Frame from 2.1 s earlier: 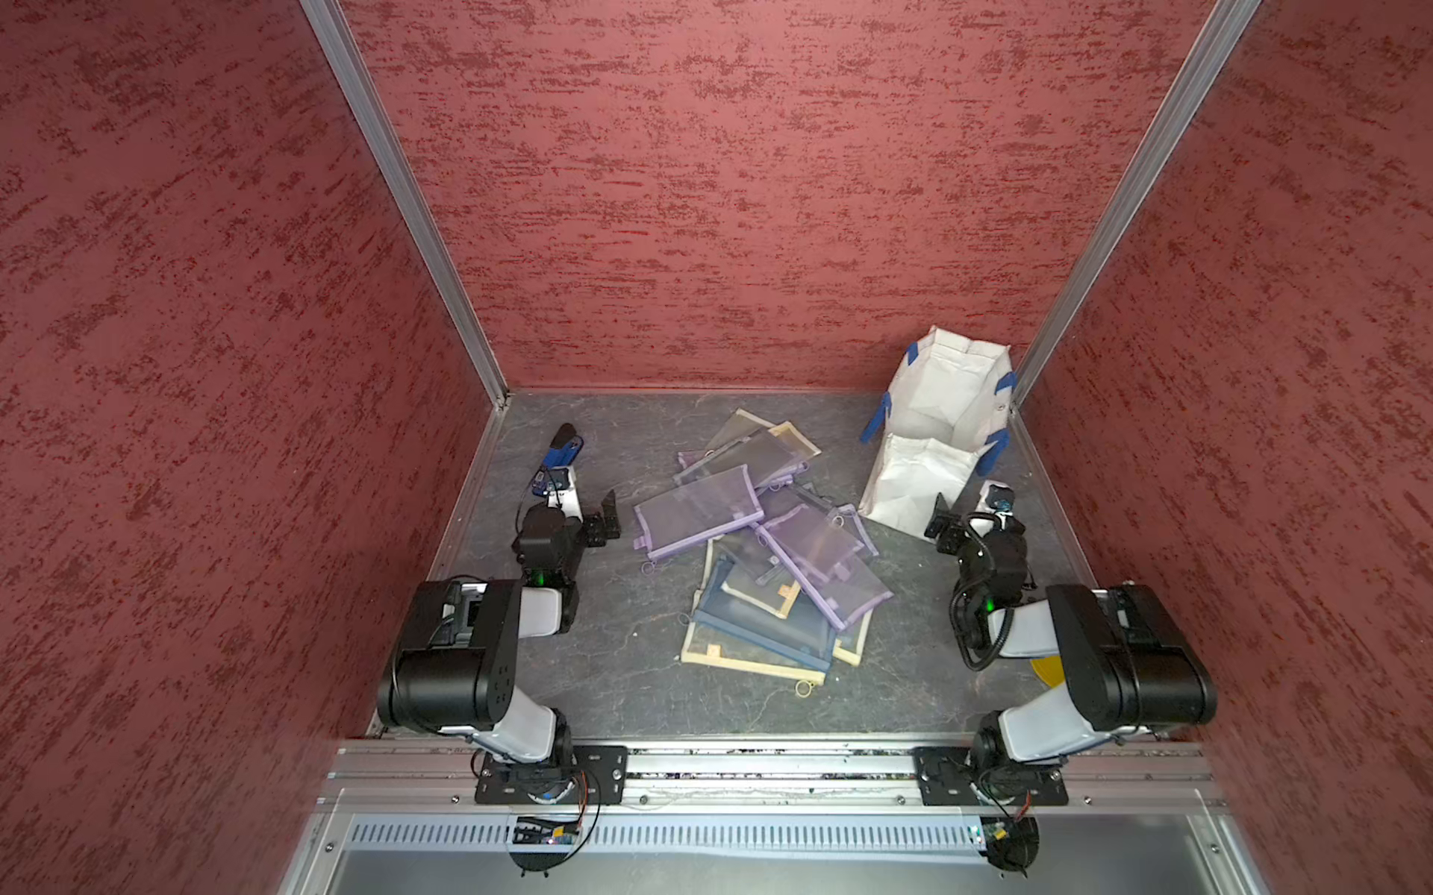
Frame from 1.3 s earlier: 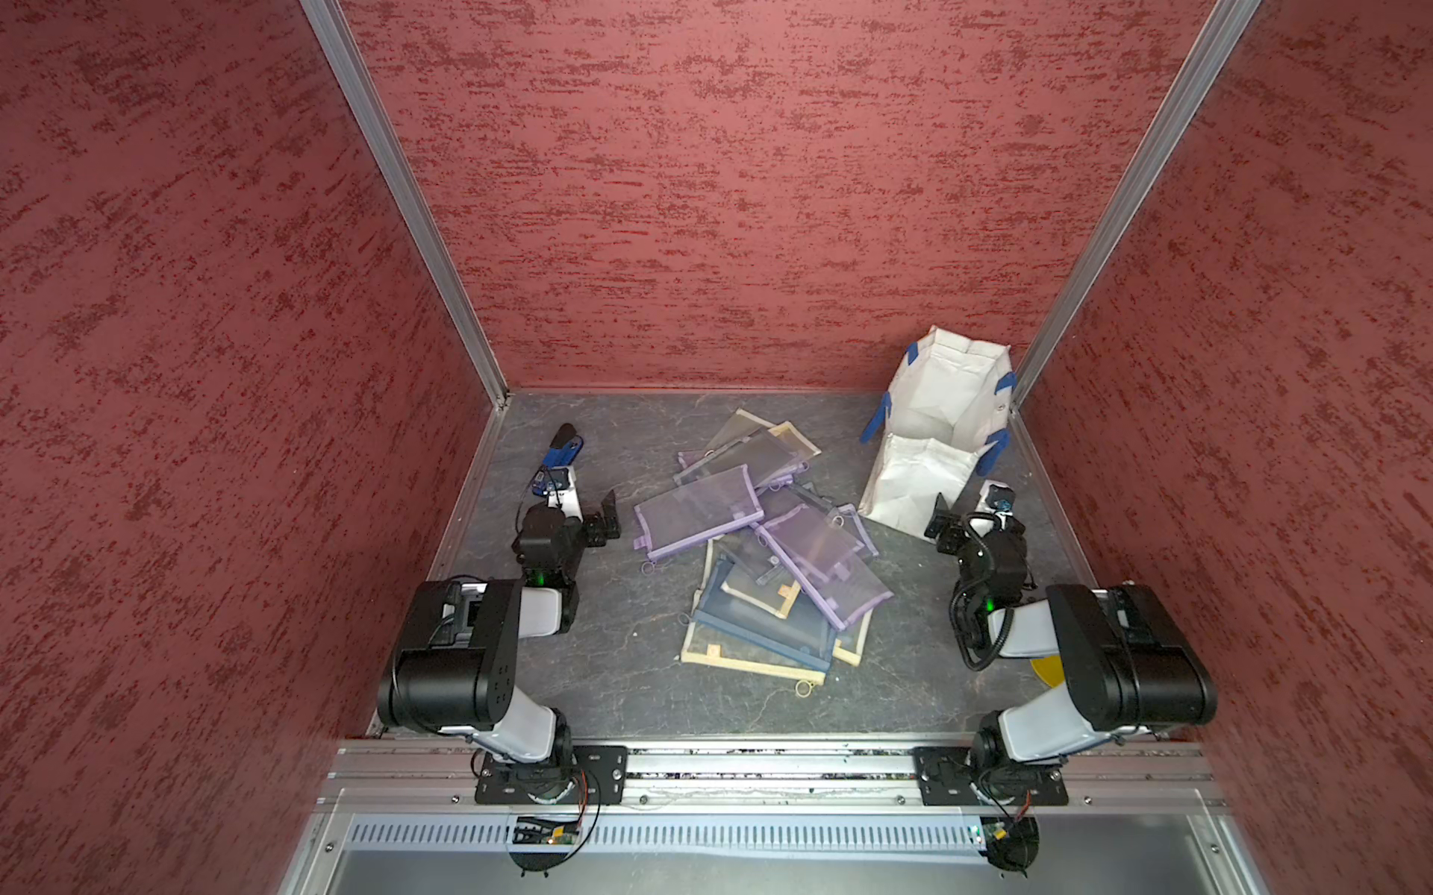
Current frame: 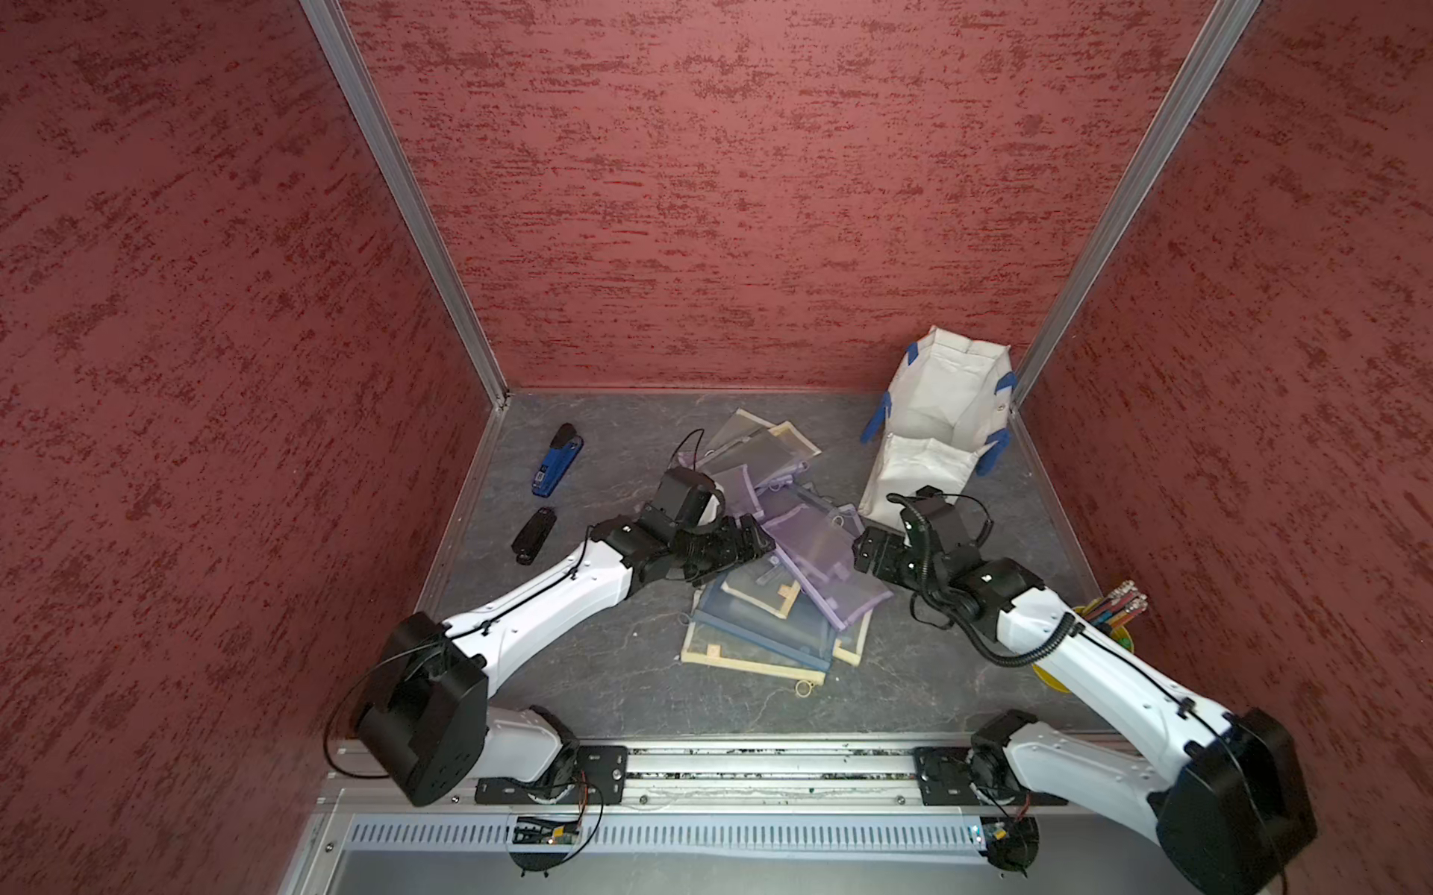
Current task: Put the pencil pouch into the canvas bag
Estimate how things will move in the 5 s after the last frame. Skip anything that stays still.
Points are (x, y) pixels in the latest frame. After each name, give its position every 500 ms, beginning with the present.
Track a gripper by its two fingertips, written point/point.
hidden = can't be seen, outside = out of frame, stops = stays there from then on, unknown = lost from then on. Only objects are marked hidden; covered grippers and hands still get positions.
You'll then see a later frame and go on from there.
purple mesh pouch: (824, 566) (824, 566) (822, 566) (816, 562) (793, 544) (767, 512) (798, 464) (866, 379) (938, 349) (940, 407) (934, 427)
robot's left gripper: (733, 564)/(774, 545) (773, 568)/(799, 549) (787, 574)/(807, 558) (796, 567)/(801, 563) (785, 547)/(786, 547) (757, 501)/(758, 501) (769, 487)/(770, 487) (750, 488)/(777, 480) (743, 504)/(782, 498) (739, 515)/(782, 510) (689, 531)/(730, 509)
robot's right gripper: (855, 545)/(905, 562) (844, 521)/(883, 540) (824, 546)/(853, 559) (809, 563)/(829, 571) (812, 557)/(834, 567) (797, 487)/(817, 500) (785, 474)/(789, 478) (865, 373)/(865, 373) (948, 303)/(949, 303) (952, 383)/(952, 383) (928, 397)/(948, 404)

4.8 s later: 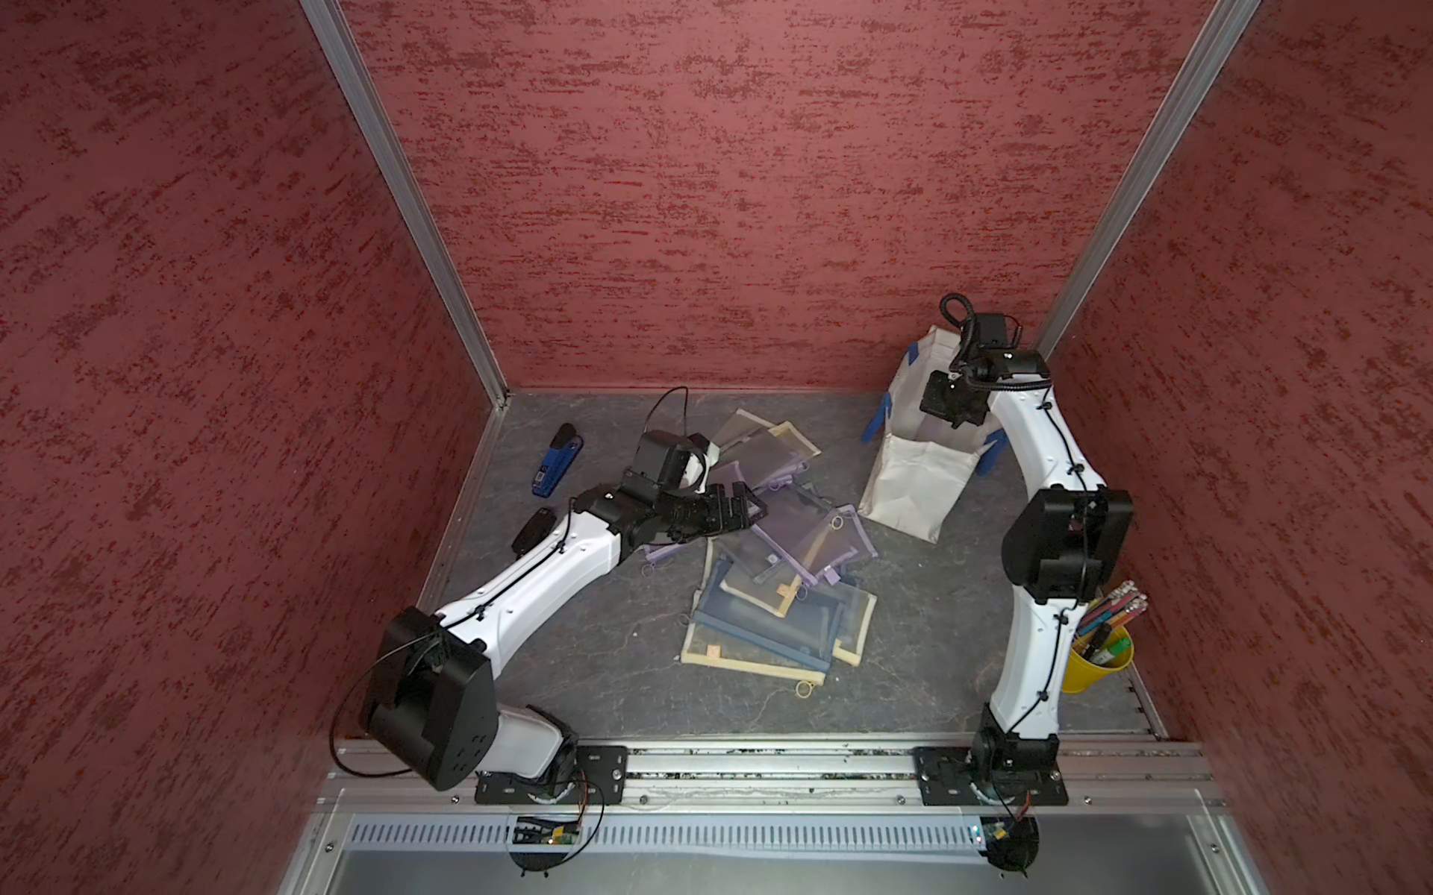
purple mesh pouch: (699, 510) (699, 506) (699, 506) (698, 503) (694, 494) (705, 479) (734, 472) (755, 482) (767, 475) (877, 360) (935, 343)
robot's left gripper: (720, 521)/(765, 510) (671, 571)/(703, 535) (674, 572)/(692, 529) (693, 542)/(697, 513) (683, 527)/(683, 525) (680, 473)/(681, 473) (713, 481)/(713, 482) (722, 492)/(722, 492) (726, 483)/(727, 484) (708, 479)/(739, 481) (759, 525)/(801, 528)
robot's right gripper: (938, 408)/(938, 409) (907, 363)/(950, 372) (760, 436)/(807, 433) (735, 459)/(779, 459) (742, 460)/(786, 461) (738, 442)/(780, 438) (758, 456)/(789, 446) (774, 485)/(791, 475) (777, 478)/(778, 478) (866, 354)/(866, 354) (959, 334)/(959, 334)

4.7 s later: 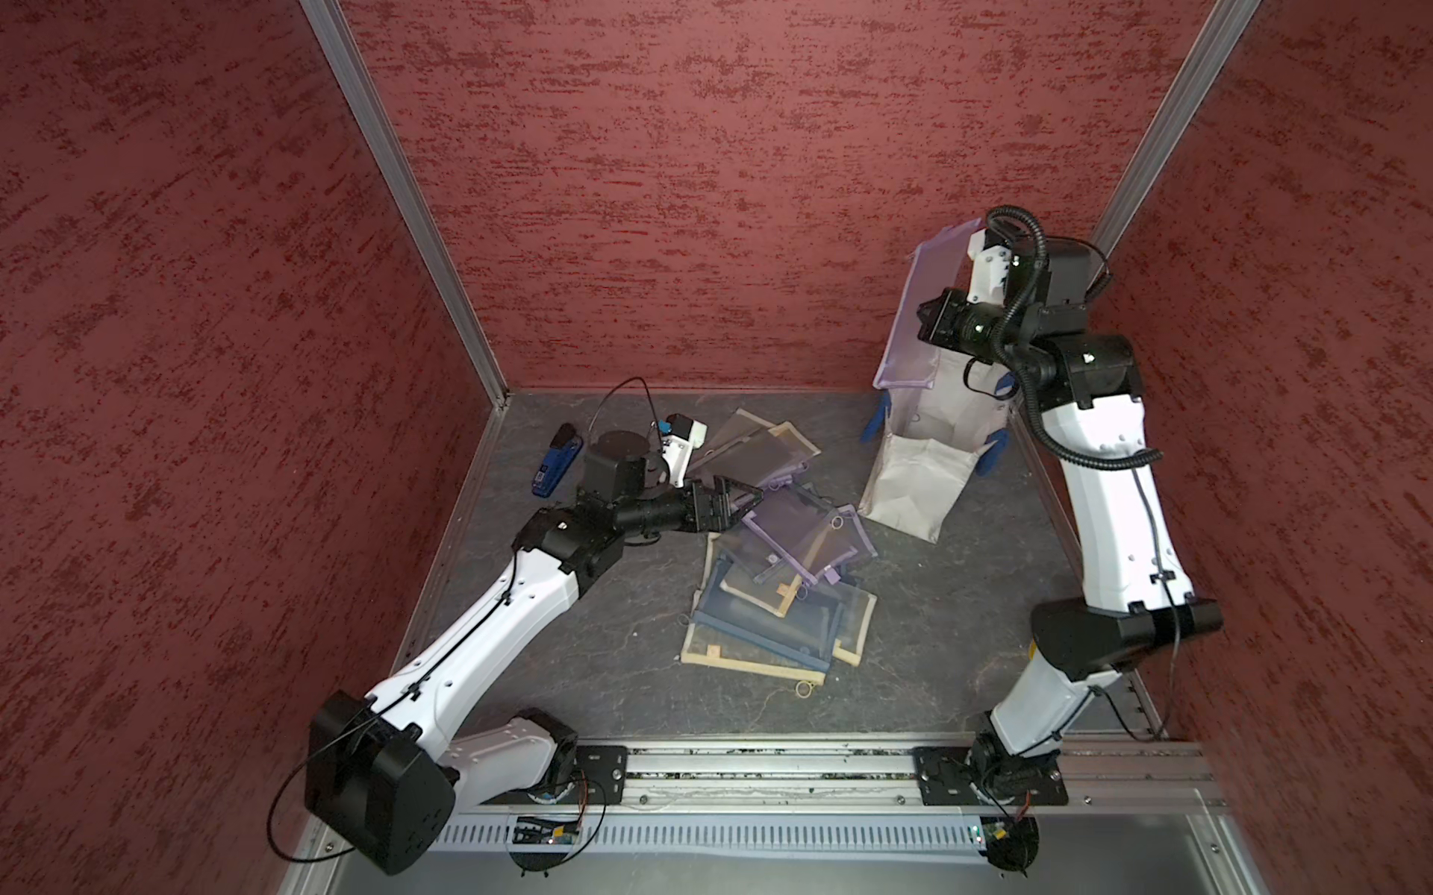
purple mesh pouch: (931, 304) (938, 369) (943, 422) (943, 425) hidden (943, 425) hidden hidden hidden hidden hidden
purple mesh pouch: (804, 530) (804, 530) (804, 530) (804, 530) (804, 530) (804, 530) (799, 534) (790, 530) (789, 499) (822, 509) (846, 459)
robot's left gripper: (724, 495)/(762, 496) (771, 532)/(814, 537) (754, 526)/(800, 523) (700, 511)/(743, 496) (727, 537)/(762, 523) (749, 548)/(772, 530) (770, 545)/(778, 538) (765, 534)/(766, 533) (762, 496)/(763, 496) (790, 523)/(790, 523) (788, 513)/(800, 519)
robot's right gripper: (922, 310)/(922, 310) (976, 350)/(977, 350) (956, 397)/(956, 397) (945, 387)/(976, 396) (838, 438)/(877, 442) (803, 468)/(844, 475) (809, 479)/(850, 487) (833, 476)/(874, 484) (823, 485)/(850, 483) (820, 505)/(828, 499) (828, 505)/(828, 505)

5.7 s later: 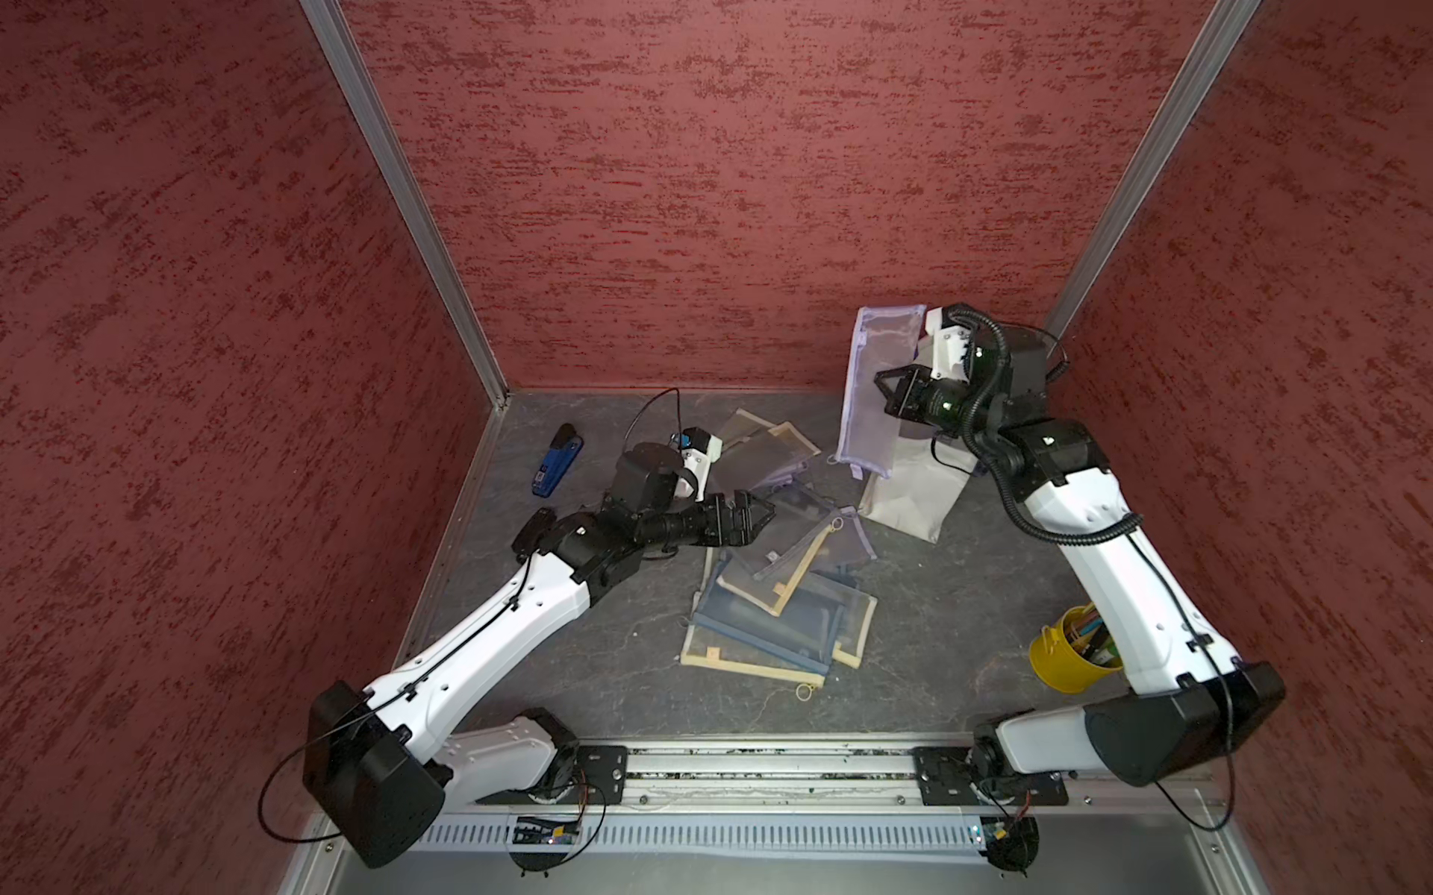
purple mesh pouch: (880, 389) (942, 361) (953, 383) (939, 419) stops
grey mesh pouch: (784, 530) (784, 530) (784, 530) (784, 530) (784, 530) (787, 525) (794, 549) (791, 584) (785, 601) (782, 606) (784, 620)
robot's left gripper: (727, 510)/(773, 511) (723, 520)/(769, 517) (722, 529)/(768, 521) (706, 546)/(742, 531) (719, 549)/(744, 535) (737, 538)/(741, 536) (754, 554)/(754, 553) (739, 598)/(740, 597) (714, 593)/(734, 591) (760, 551)/(780, 550) (773, 600)/(793, 599)
robot's right gripper: (880, 377)/(880, 377) (970, 326)/(970, 326) (961, 366)/(961, 366) (947, 393)/(948, 393) (939, 373)/(978, 387) (873, 433)/(915, 444) (817, 521)/(855, 532) (781, 542)/(816, 553) (799, 573)/(834, 582) (813, 627)/(846, 641) (802, 616)/(833, 628)

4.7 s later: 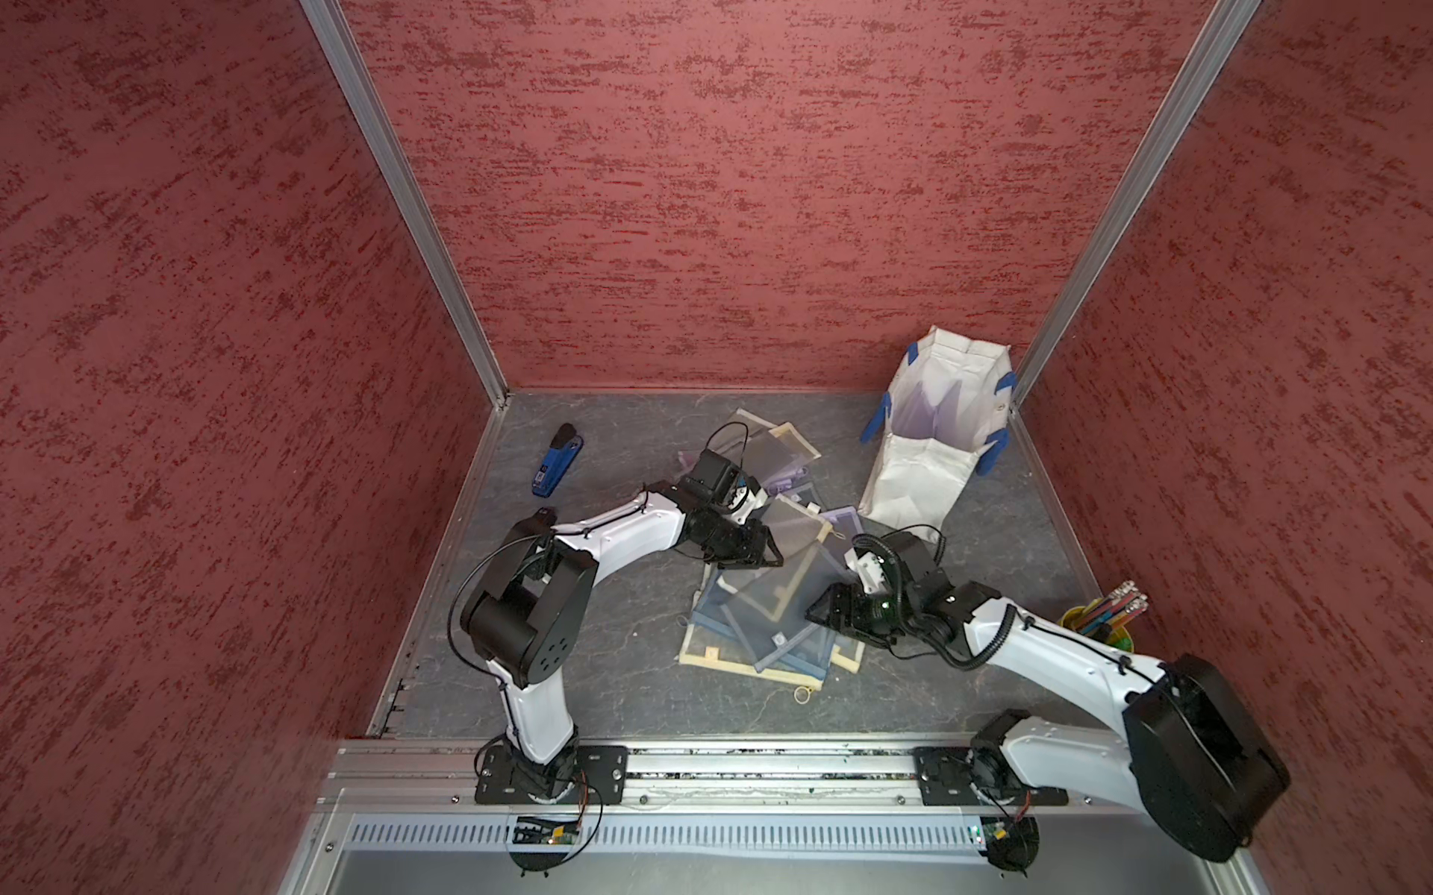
grey mesh pouch: (781, 606) (786, 629) (770, 553) (753, 487) (748, 451) (766, 425) (914, 351) (974, 360) (957, 394) (943, 421) (943, 421)
robot's left gripper: (761, 565)/(782, 564) (786, 602)/(800, 600) (770, 541)/(770, 540) (733, 458)/(733, 458) (735, 444)/(735, 443) (721, 457)/(738, 447) (725, 490)/(760, 481) (761, 510)/(800, 507) (764, 506)/(804, 503) (756, 512)/(798, 510) (725, 527)/(767, 519)
robot's right gripper: (806, 617)/(837, 630) (801, 612)/(831, 623) (807, 565)/(838, 571) (775, 487)/(798, 492) (758, 464)/(764, 467) (783, 432)/(783, 432) (924, 359)/(925, 359) (983, 362)/(983, 362) (960, 409)/(960, 409) (946, 414)/(966, 420) (899, 389)/(941, 395)

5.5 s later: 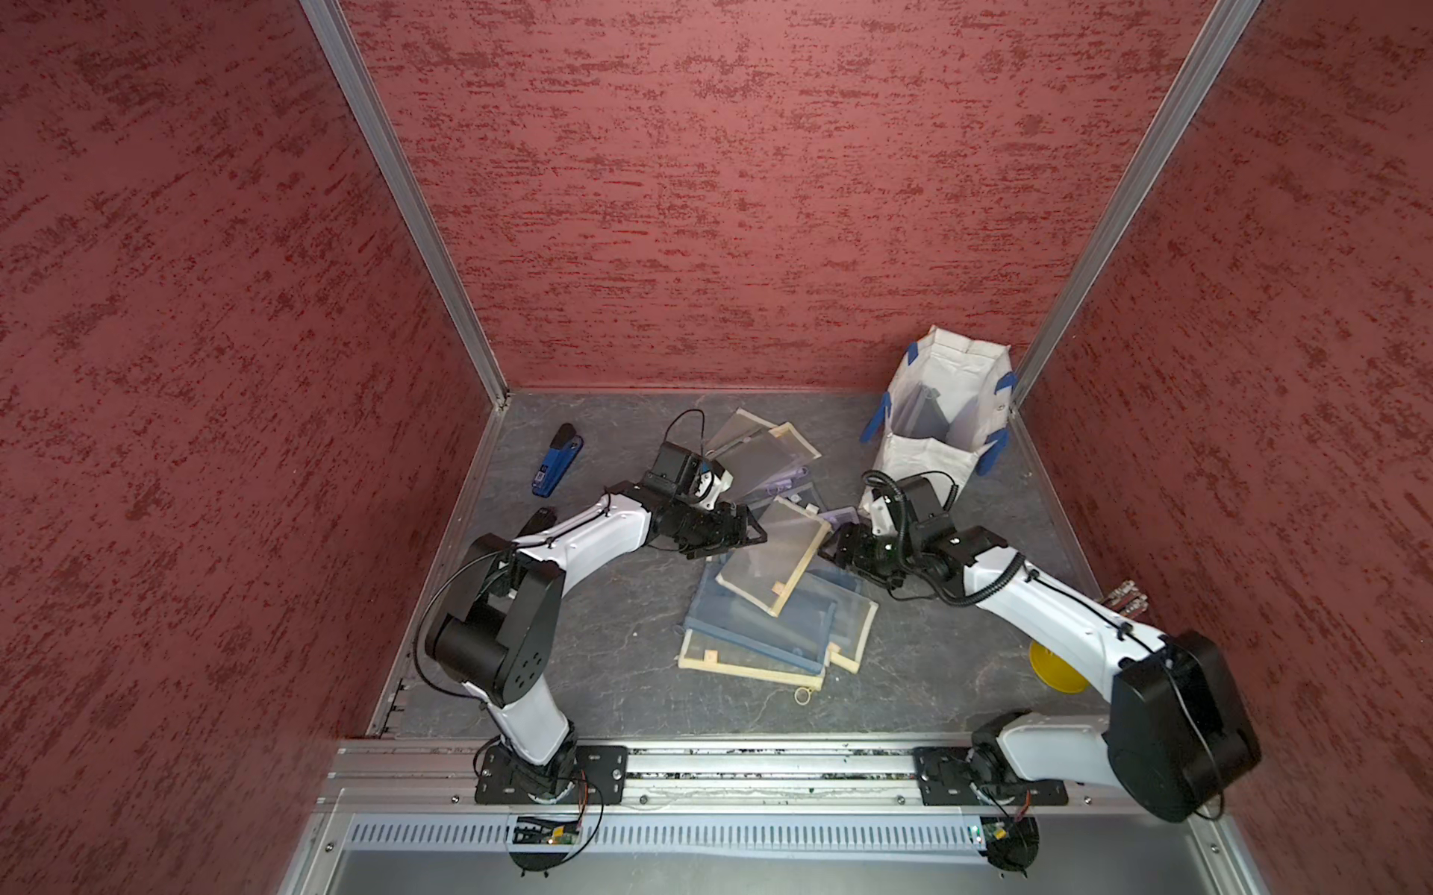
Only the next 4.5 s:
cream-edged mesh pouch: (777, 559) (773, 557) (770, 557) (761, 553) (760, 550) (768, 549) (782, 494) (870, 374) (965, 358) (958, 418)
robot's left gripper: (730, 548)/(766, 539) (740, 571)/(772, 564) (737, 565)/(763, 560) (758, 579)/(776, 576) (714, 551)/(738, 541) (755, 563)/(761, 561) (730, 552)/(767, 541) (722, 526)/(764, 518) (734, 520)/(776, 514) (737, 521)/(780, 515)
robot's right gripper: (818, 552)/(848, 567) (788, 547)/(813, 560) (779, 549)/(803, 561) (772, 547)/(790, 556) (770, 549)/(787, 558) (771, 546)/(781, 552) (784, 503)/(784, 503) (873, 356)/(873, 356) (975, 345)/(975, 345) (959, 401)/(959, 401)

